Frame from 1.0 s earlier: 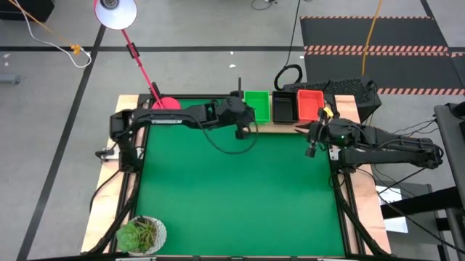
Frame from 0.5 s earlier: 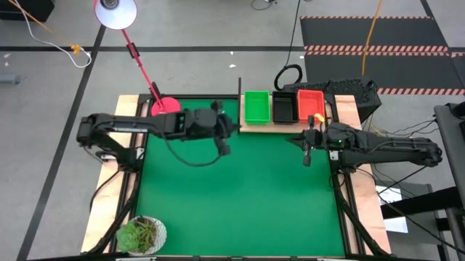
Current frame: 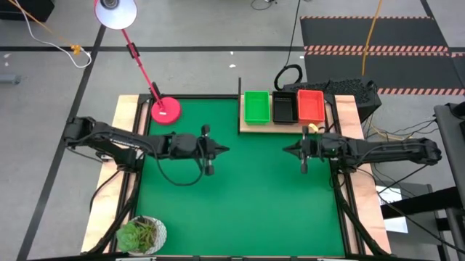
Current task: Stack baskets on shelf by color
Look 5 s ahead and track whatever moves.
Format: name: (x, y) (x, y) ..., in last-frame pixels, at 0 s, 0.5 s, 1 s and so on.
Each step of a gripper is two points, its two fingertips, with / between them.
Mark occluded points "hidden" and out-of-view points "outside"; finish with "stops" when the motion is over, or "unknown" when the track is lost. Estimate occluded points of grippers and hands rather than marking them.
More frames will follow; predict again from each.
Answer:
robot's left gripper: (229, 149)/(229, 149) (221, 153)/(221, 153) (203, 155)/(203, 155) (195, 155)/(195, 155) (195, 155)/(195, 155) (195, 157)/(195, 158) (190, 156)/(190, 157) (184, 156)/(184, 156) (182, 158)/(182, 158) (182, 156)/(182, 156) (183, 154)/(183, 155)

